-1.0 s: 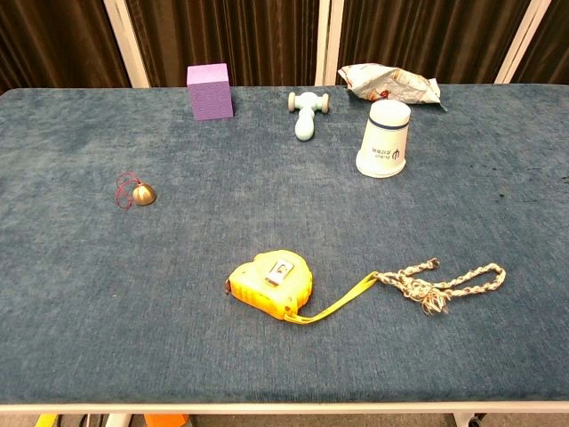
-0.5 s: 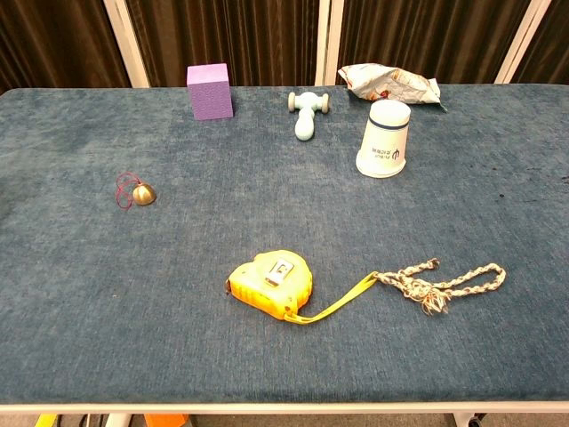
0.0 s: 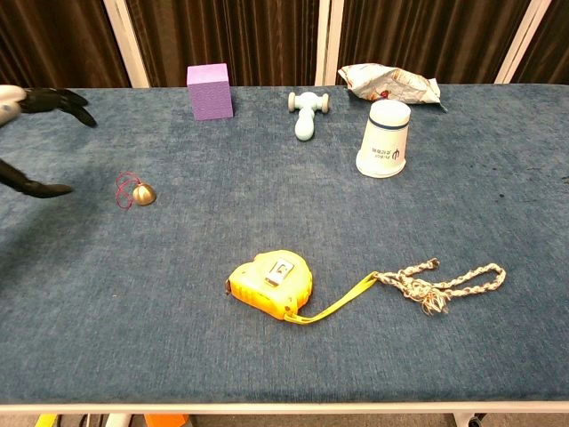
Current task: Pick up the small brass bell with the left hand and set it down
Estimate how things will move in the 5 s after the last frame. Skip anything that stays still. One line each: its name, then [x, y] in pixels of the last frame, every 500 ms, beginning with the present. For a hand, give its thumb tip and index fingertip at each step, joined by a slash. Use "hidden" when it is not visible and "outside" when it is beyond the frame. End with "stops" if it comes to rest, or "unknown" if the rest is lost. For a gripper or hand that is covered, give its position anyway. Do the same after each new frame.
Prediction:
small brass bell: [143, 194] [143, 194] [143, 194] [143, 194] [143, 194] [143, 193] [144, 192] [132, 157] [131, 152] [144, 163] [124, 168]
left robot hand: [71, 189]/[94, 125] [123, 194]/[141, 155] [140, 192]/[151, 169] [141, 189]/[146, 177] [141, 188]/[143, 179] [140, 186]/[141, 180] [141, 184]/[142, 179] [128, 149]/[128, 144] [127, 143]/[125, 138] [140, 154]/[140, 149] [123, 161]/[121, 157]

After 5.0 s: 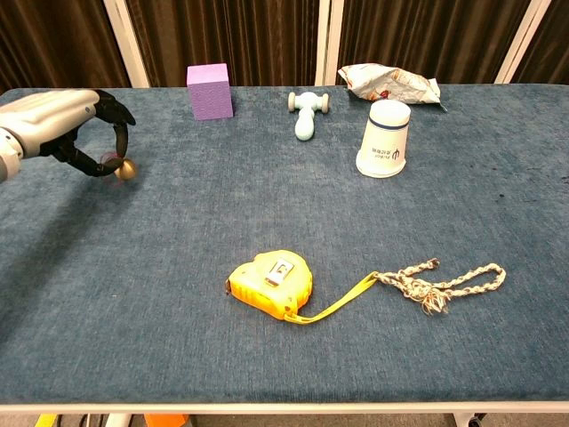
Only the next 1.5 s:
small brass bell: [124, 168] [125, 177] stops
left robot hand: [123, 161]/[121, 157] [122, 170]/[123, 161] [121, 173]/[135, 148] outside

